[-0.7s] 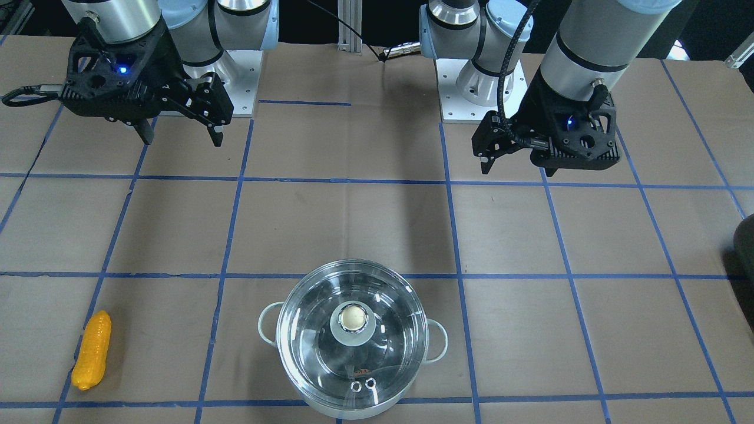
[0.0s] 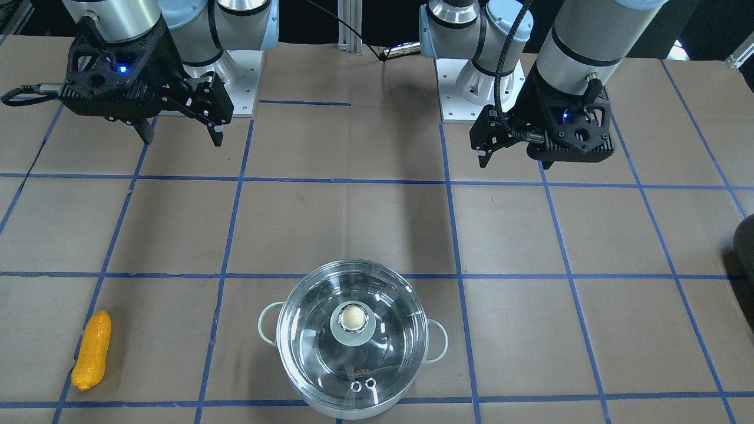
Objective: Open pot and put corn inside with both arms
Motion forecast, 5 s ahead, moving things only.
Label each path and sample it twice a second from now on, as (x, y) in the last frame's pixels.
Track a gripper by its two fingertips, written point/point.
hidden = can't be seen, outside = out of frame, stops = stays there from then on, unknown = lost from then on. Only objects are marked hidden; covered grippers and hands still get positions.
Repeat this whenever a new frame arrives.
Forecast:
glass pot lid: (352, 334) (352, 334) (352, 334) (352, 334) (352, 334) (352, 334) (351, 335) (354, 337) (451, 342) (547, 347) (540, 350)
robot's left gripper: (541, 165)/(484, 164) (535, 213)/(474, 215) (444, 279)/(385, 282) (386, 301)/(331, 308) (377, 305)/(323, 311) (375, 312)/(322, 318) (372, 317)/(326, 321) (371, 320)/(340, 322) (487, 323)/(455, 324) (565, 335)/(538, 334) (556, 343)/(531, 341)
robot's right gripper: (218, 143)/(154, 141) (218, 143)/(154, 141) (218, 143)/(154, 141) (218, 143)/(155, 141) (218, 143)/(155, 141) (219, 143)/(155, 141) (219, 143)/(156, 141) (219, 143)/(156, 141) (178, 159)/(112, 157) (102, 268)/(44, 268) (109, 340)/(57, 342)

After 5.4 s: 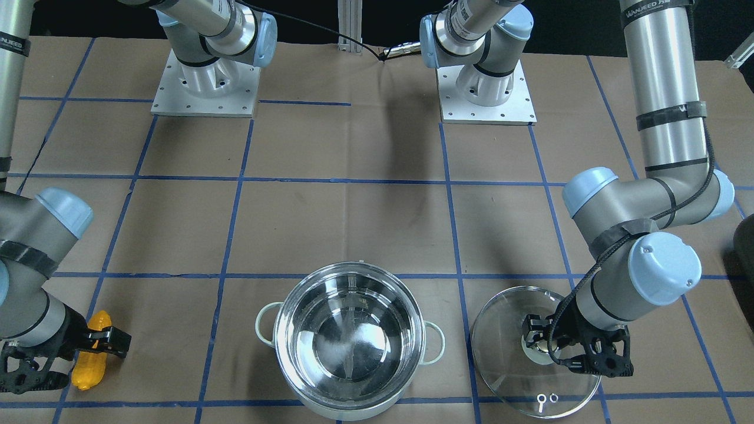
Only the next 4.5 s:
yellow corn cob: (92, 350) (93, 349) (109, 342) (185, 338) (332, 342) (344, 344) (348, 346) stops
robot's left gripper: (554, 342)/(529, 340) (571, 331)/(525, 327) (566, 252)/(513, 244) (536, 187)/(480, 174) (542, 176)/(485, 165) (550, 175)/(492, 167) stops
robot's right gripper: (124, 355)/(75, 357) (118, 356)/(91, 357) (107, 350)/(85, 350) (218, 337)/(193, 336) (352, 339)/(330, 338) (368, 346)/(347, 346) (375, 336)/(327, 336) (317, 244)/(254, 242) (229, 127)/(165, 122) (227, 121)/(164, 119)

